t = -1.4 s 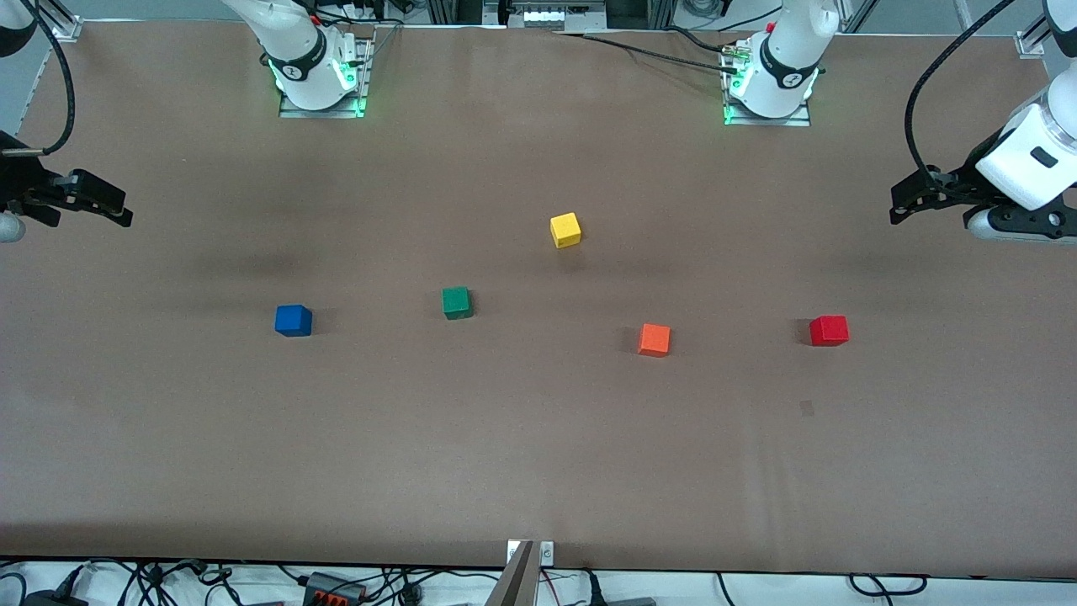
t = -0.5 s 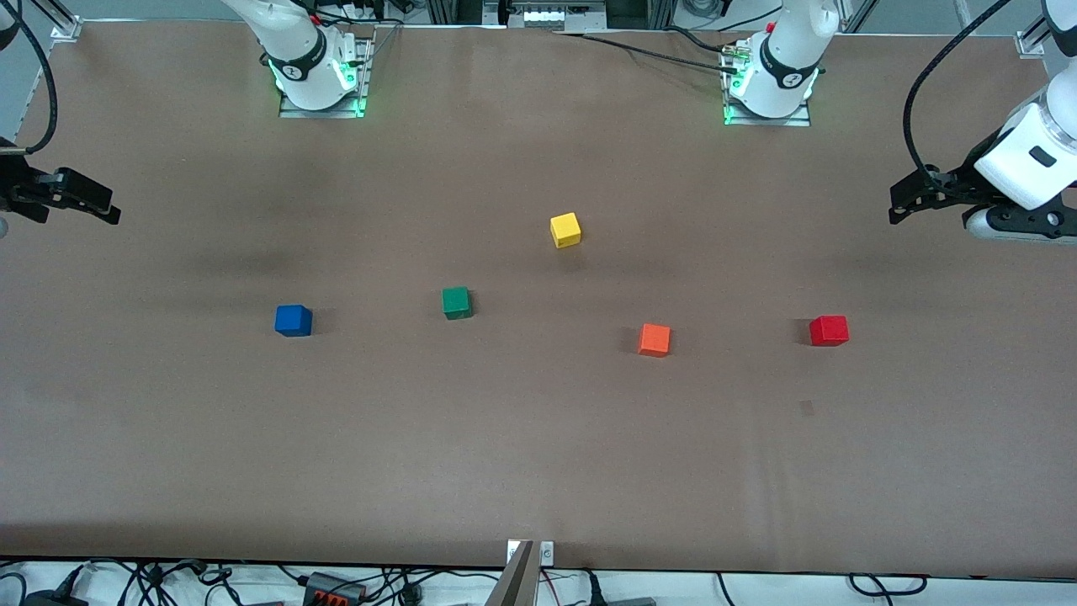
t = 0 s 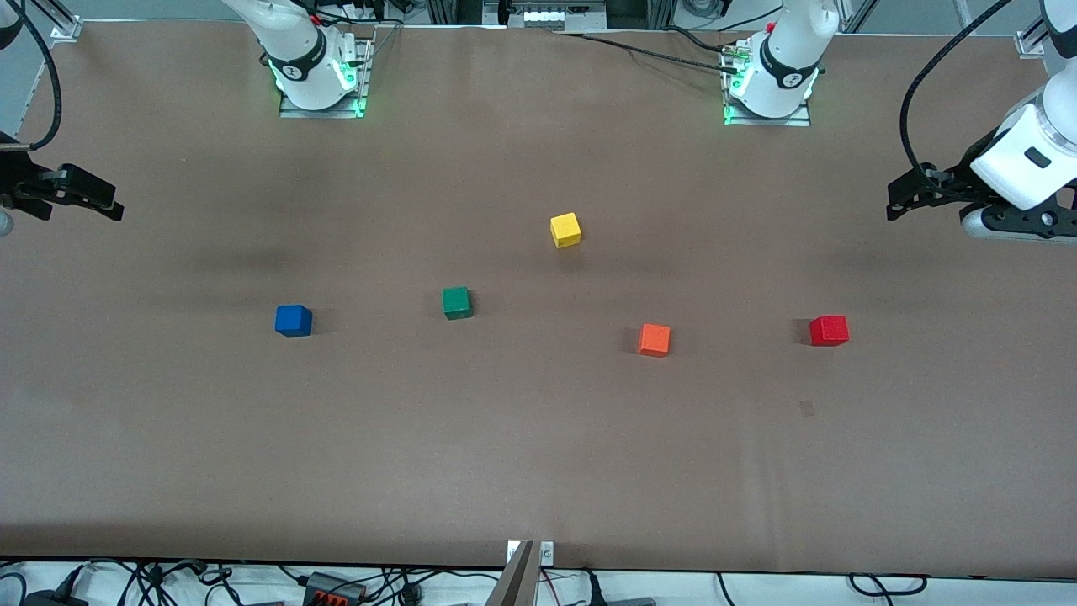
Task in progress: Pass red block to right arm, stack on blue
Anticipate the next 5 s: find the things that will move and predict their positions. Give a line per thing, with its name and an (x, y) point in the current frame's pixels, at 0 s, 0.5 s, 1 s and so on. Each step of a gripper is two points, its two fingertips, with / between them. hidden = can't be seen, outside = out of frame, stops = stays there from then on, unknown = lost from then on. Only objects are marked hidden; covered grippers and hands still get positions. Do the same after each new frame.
red block: (828, 330) (828, 330) (828, 330) (828, 330) (828, 330) (828, 330) (828, 331) (836, 318) (821, 304) (734, 293) (629, 288)
robot's left gripper: (889, 215)/(956, 220) (890, 214)/(956, 218) (883, 244)/(945, 247) (848, 307)/(900, 310) (821, 317)/(868, 321) (814, 326)/(857, 330) (817, 331)/(843, 334) (832, 326)/(860, 333) (823, 290)/(852, 304) (728, 270)/(739, 301) (619, 267)/(618, 303)
robot's right gripper: (54, 214)/(118, 215) (64, 205)/(127, 204) (66, 201)/(129, 201) (73, 206)/(136, 206) (79, 207)/(141, 206) (90, 211)/(152, 208) (93, 211)/(155, 208) (117, 211)/(173, 206) (237, 226)/(273, 213) (339, 231)/(352, 219) (380, 228)/(377, 221)

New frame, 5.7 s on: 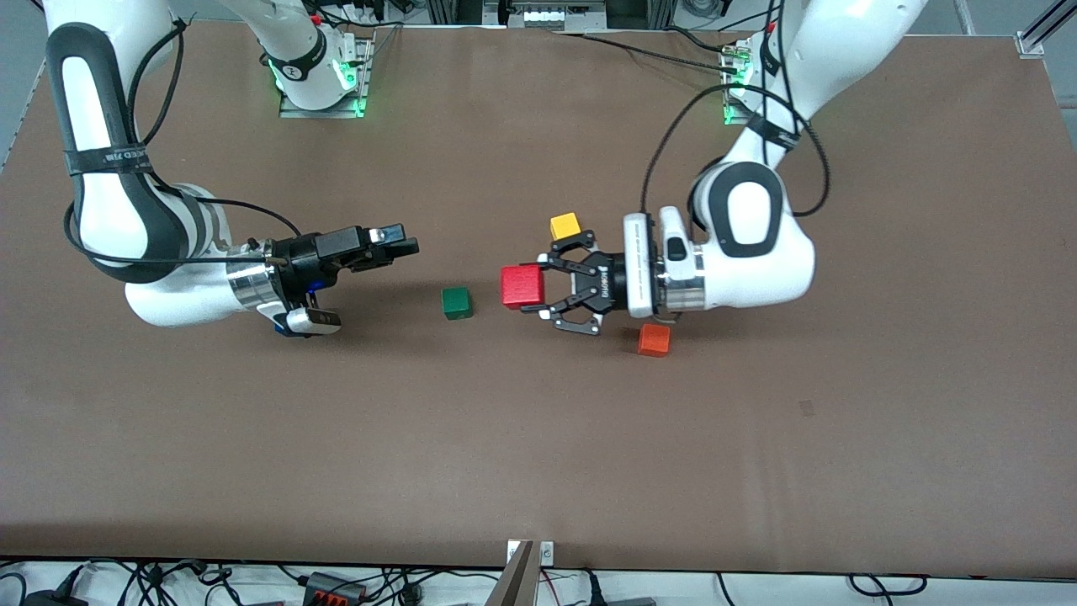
red block: (522, 286) (485, 276) (468, 266) (469, 267) (469, 268) (469, 269) (469, 269) (443, 271) (374, 272) (311, 279) (274, 294)
robot's left gripper: (522, 271)/(523, 308) (483, 262)/(486, 298) (466, 254)/(470, 290) (467, 255)/(471, 291) (467, 256)/(471, 291) (467, 256)/(471, 292) (480, 248)/(487, 309) (552, 251)/(548, 314) (606, 255)/(599, 311) (665, 259)/(668, 309) (758, 279)/(785, 324)
robot's right gripper: (418, 243)/(404, 230) (434, 270)/(422, 257) (454, 282)/(441, 270) (478, 276)/(468, 266) (483, 275)/(475, 268) (485, 274)/(479, 268) (485, 274)/(479, 269) (458, 275)/(456, 268) (389, 272)/(396, 263) (305, 284)/(325, 276) (263, 298)/(289, 294)

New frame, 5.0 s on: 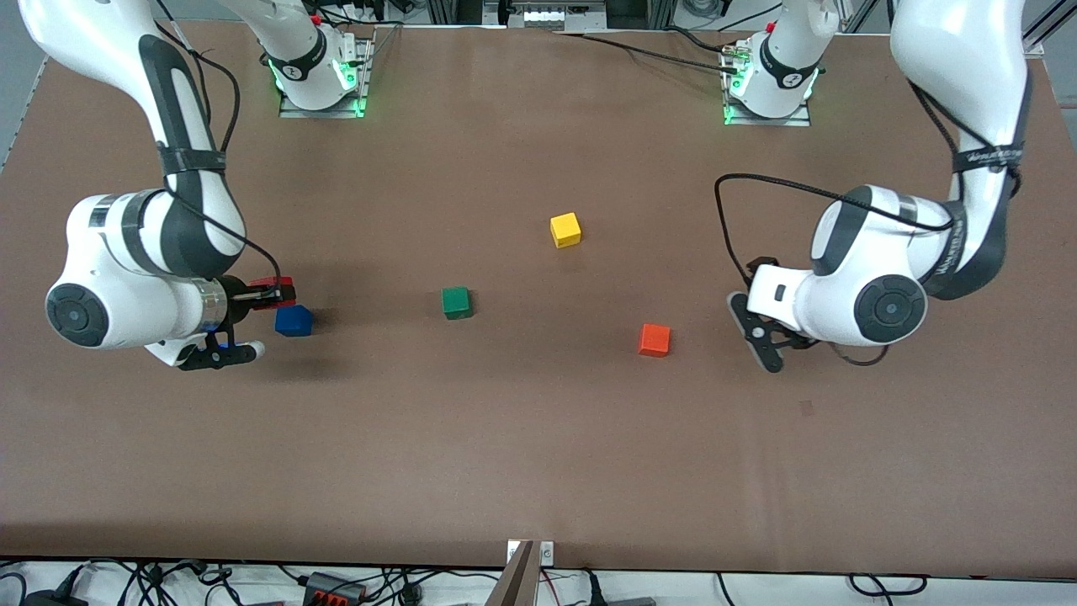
robot's left gripper: (752, 279)/(777, 324) (799, 261)/(854, 287) (871, 254)/(939, 267) (899, 231)/(971, 240) (891, 228)/(961, 237) (890, 221)/(959, 230) (887, 213)/(956, 223) stops
robot's right gripper: (264, 296)/(291, 292) (258, 307)/(288, 307) (261, 316)/(290, 316) (260, 317)/(287, 317) (268, 315)/(295, 315) (274, 308)/(300, 308) (273, 309)/(300, 310) (270, 313)/(297, 313) stops

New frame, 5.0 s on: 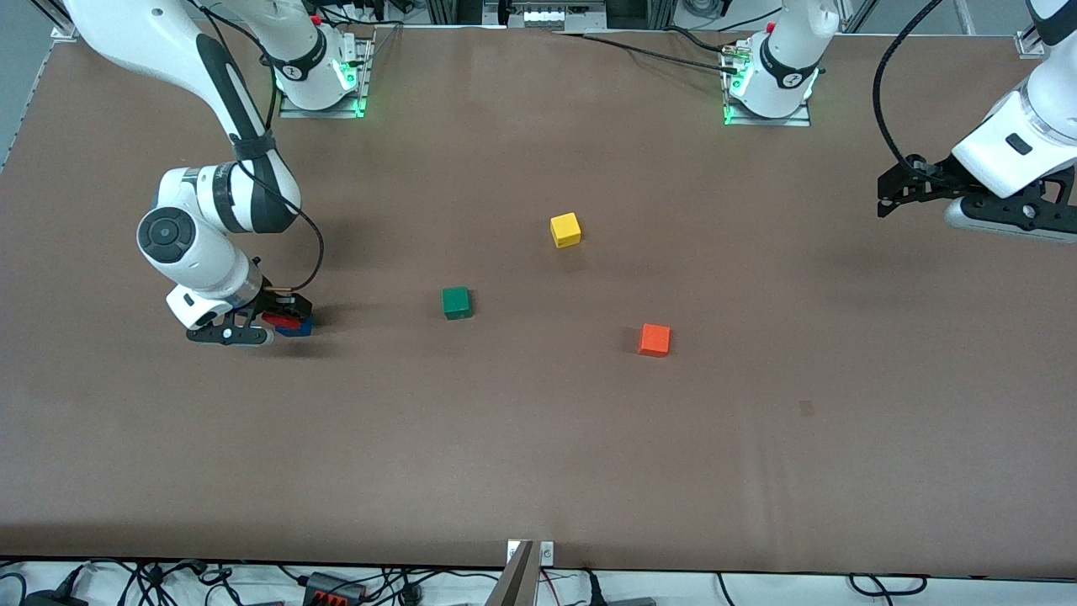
robot's right gripper: (256, 316)/(302, 318) (225, 296)/(275, 300) (165, 283)/(225, 289) (120, 279)/(186, 287) (18, 262)/(87, 269) (42, 253)/(110, 256) (62, 225)/(127, 228) (64, 211)/(129, 214) (70, 207)/(134, 210) stops

